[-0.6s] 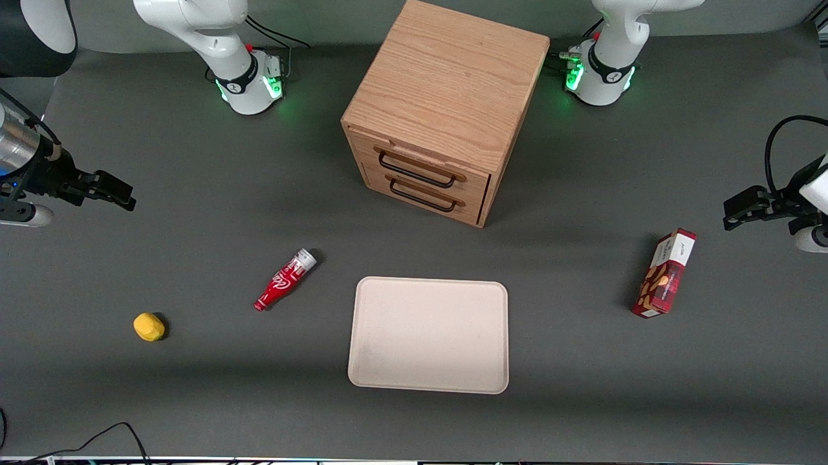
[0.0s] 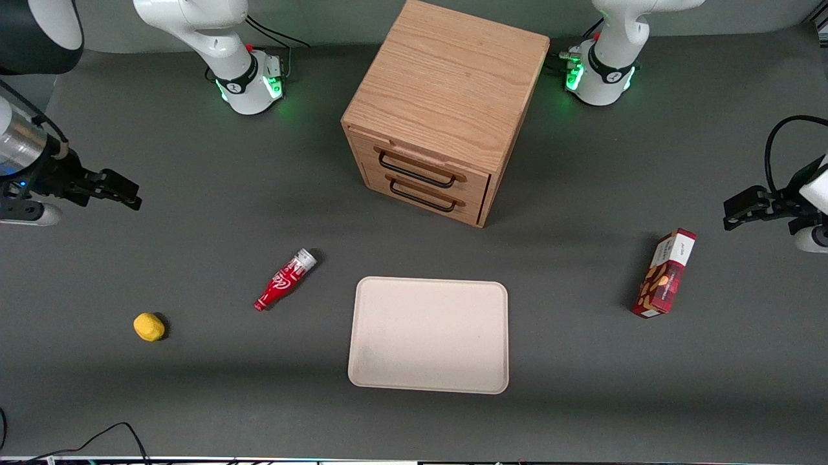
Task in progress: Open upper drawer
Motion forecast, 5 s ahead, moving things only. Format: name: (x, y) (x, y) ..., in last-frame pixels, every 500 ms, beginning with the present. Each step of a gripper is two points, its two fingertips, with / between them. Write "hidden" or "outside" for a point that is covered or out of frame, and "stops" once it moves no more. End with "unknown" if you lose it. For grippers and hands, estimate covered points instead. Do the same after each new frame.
wooden upper drawer with black handle: (437, 119) (437, 119) (437, 119) (437, 119) (437, 119) (437, 119) (434, 127) (425, 147) (412, 176) (403, 195) (397, 208)
left gripper: (137, 189)/(140, 204) (247, 169)/(245, 183) (356, 149)/(350, 162) (405, 147)/(398, 159) (414, 157)/(408, 169) (422, 167)/(418, 178) (419, 177)/(416, 189) (406, 200)/(402, 212) (387, 233)/(383, 245) (369, 253)/(366, 265) (352, 264)/(349, 276)

